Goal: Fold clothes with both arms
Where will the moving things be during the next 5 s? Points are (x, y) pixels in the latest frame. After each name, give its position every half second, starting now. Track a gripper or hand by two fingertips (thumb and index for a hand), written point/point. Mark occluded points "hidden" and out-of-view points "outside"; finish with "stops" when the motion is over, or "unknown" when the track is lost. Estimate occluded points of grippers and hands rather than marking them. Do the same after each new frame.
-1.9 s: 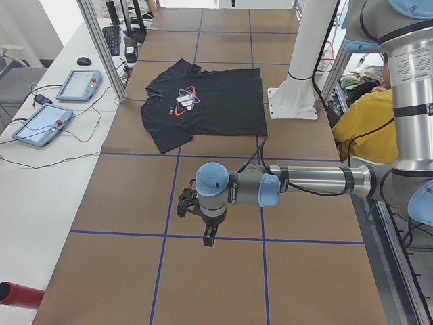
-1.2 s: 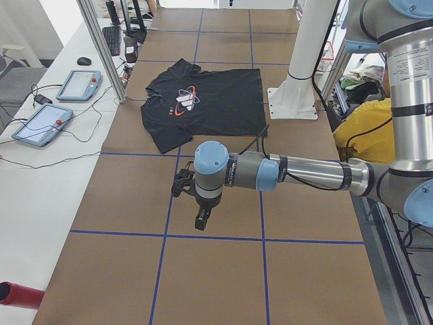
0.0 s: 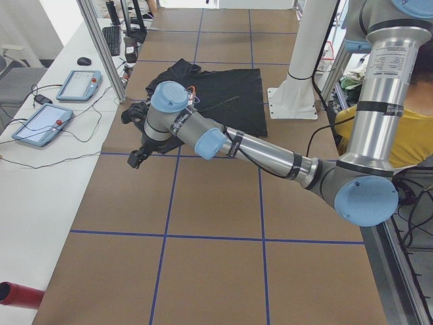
pink plush toy: hidden hidden (385, 95) (381, 100) (380, 97) (384, 87) (394, 92) (390, 98) (380, 104) (379, 98) hidden
person's left hand: outside outside outside outside outside (382, 95)/(379, 91) (393, 90)/(392, 81) outside outside outside outside
person's right hand: outside outside (389, 108)/(384, 105) (390, 107)/(387, 104) (392, 104)/(391, 100) (393, 99)/(396, 93) outside outside (385, 103)/(383, 96) (387, 104)/(382, 90) (379, 106)/(377, 98)
robot's left gripper: (134, 162)/(154, 148) (138, 149)/(155, 135) stops
robot's right gripper: (205, 5)/outside (191, 18)/(188, 13) (180, 35)/(180, 29) (176, 53)/(177, 47) (179, 60)/(179, 55) (182, 63)/(182, 60) (182, 63)/(182, 61) (181, 61)/(181, 61) (179, 61)/(179, 61) (174, 70)/(174, 70) (173, 81)/(173, 81)

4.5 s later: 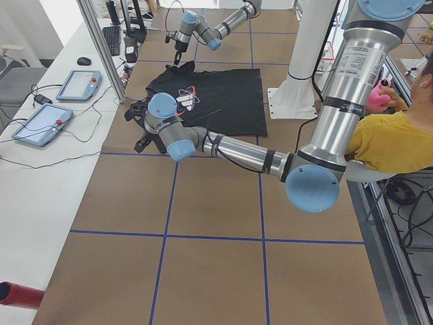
pink plush toy: (379, 98) hidden hidden hidden hidden hidden (338, 104) stops
person's right hand: (387, 104)/(382, 90) (379, 106)/(377, 98) outside outside outside outside outside outside outside outside outside
robot's left gripper: (141, 149)/(155, 134) (141, 149)/(155, 134) (141, 149)/(155, 134) (141, 148)/(155, 134) (141, 142)/(151, 126) (142, 146)/(148, 131) (152, 151)/(156, 136) (156, 155)/(160, 142) (160, 155)/(162, 146) (160, 153)/(161, 149) (161, 149)/(161, 149)
robot's right gripper: (174, 71)/(174, 71) (173, 82)/(173, 81) (173, 86)/(173, 86) (171, 86)/(172, 83) (167, 72)/(169, 65) (173, 45)/(174, 40) (186, 29)/(186, 24) (190, 28)/(189, 22) stops

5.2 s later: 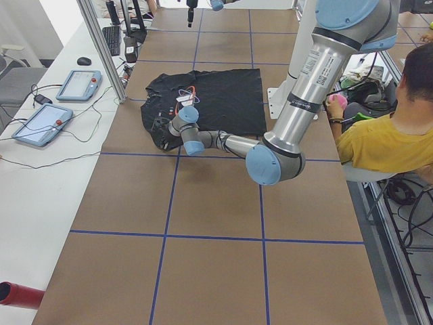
robot's left gripper: (161, 144)/(161, 144) (159, 128)/(159, 128) (161, 114)/(161, 114) (167, 110)/(167, 109) (165, 106)/(165, 106) (164, 104)/(164, 104) (164, 103)/(164, 103) (165, 103)/(165, 98) (171, 102)/(173, 89) (190, 105)/(193, 91) (215, 114)/(217, 99)
robot's right gripper: (190, 28)/(189, 22) (190, 28)/(189, 22) (190, 28)/(189, 22) (189, 28)/(189, 22) (189, 28)/(189, 22) (190, 28)/(189, 22) (190, 28)/(189, 22) (189, 28)/(189, 23) (190, 33)/(191, 28) (202, 42)/(203, 37) (230, 50)/(231, 45)

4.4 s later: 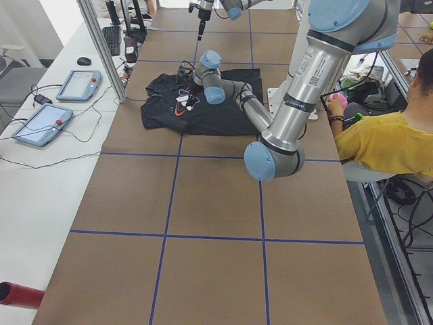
robot's left gripper: (185, 104)/(188, 90) (207, 112)/(209, 97) (241, 120)/(241, 106) (263, 132)/(261, 117) (266, 137)/(264, 124) (265, 135)/(264, 130) (264, 135)/(264, 131) (264, 134)/(264, 133) (264, 134)/(264, 133) (264, 132)/(264, 132) (265, 130)/(264, 129)
robot's right gripper: (197, 40)/(198, 35) (223, 48)/(224, 44) (247, 54)/(248, 49) (253, 57)/(253, 51) (253, 57)/(254, 51) (254, 57)/(254, 51) (254, 57)/(254, 51) (254, 57)/(254, 51) (254, 57)/(254, 51) (253, 59)/(253, 53) (251, 64)/(251, 57)

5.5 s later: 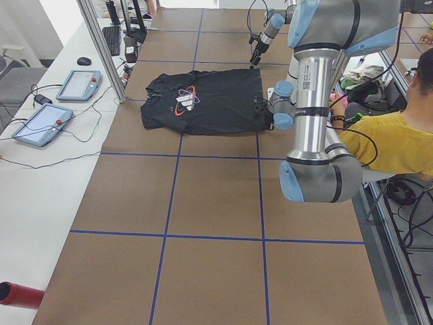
black printed T-shirt: (205, 102) (205, 102) (205, 102) (205, 102) (205, 102) (205, 102) (205, 102) (205, 100) (206, 97) (210, 95) (215, 95)
robot's left gripper: (265, 128)/(265, 127) (265, 126)/(265, 126) (265, 126)/(264, 126) (265, 126)/(265, 126) (265, 126)/(265, 126) (265, 126)/(265, 126) (265, 126)/(265, 126) (265, 125)/(265, 125) (266, 117)/(266, 117) (263, 104)/(263, 104) (271, 93)/(271, 92)
robot's right gripper: (251, 69)/(251, 63) (252, 70)/(252, 65) (256, 71)/(256, 67) (256, 71)/(256, 68) (257, 71)/(256, 68) (257, 71)/(257, 69) (257, 71)/(257, 70) (257, 69)/(257, 69) (257, 59)/(257, 59) (256, 47)/(256, 47) (270, 41)/(270, 40)

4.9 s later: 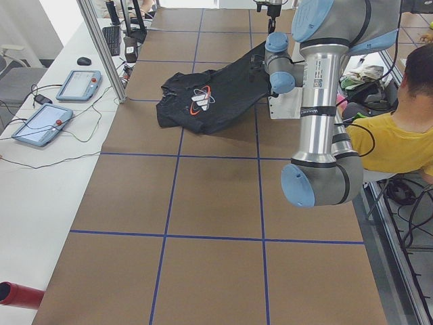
black printed T-shirt: (215, 94) (214, 97) (213, 99) (208, 99) (204, 99) (201, 98) (198, 101) (195, 103) (191, 105) stops
pink plush toy: (337, 104) (337, 104) (337, 104) (337, 104) (337, 104) (338, 104) (354, 106) (369, 108) (382, 101) (386, 103) (386, 106)
person's left hand: (341, 104)/(335, 99) (341, 104)/(335, 99) (340, 104)/(334, 99) (340, 104)/(334, 99) (340, 104)/(334, 99) (341, 104)/(335, 99) (356, 108)/(347, 101) (370, 111)/(358, 102) (368, 112)/(362, 107) (373, 110)/(368, 105) (381, 108)/(376, 102)
robot's left gripper: (268, 95)/(268, 94) (273, 91)/(273, 91) (236, 96)/(236, 96) (213, 99)/(213, 99) (192, 102)/(192, 101) (175, 107)/(175, 107) (167, 114)/(167, 113) (161, 124)/(161, 124) (157, 128)/(157, 127) (151, 127)/(151, 127) (151, 130)/(152, 128)
robot's right gripper: (267, 41)/(267, 41) (271, 39)/(271, 38) (253, 39)/(253, 39) (230, 49)/(230, 48) (213, 47)/(213, 47) (194, 50)/(194, 50) (184, 57)/(184, 56) (180, 62)/(180, 62) (181, 61)/(181, 61) (183, 59)/(184, 59) (184, 61)/(185, 60)

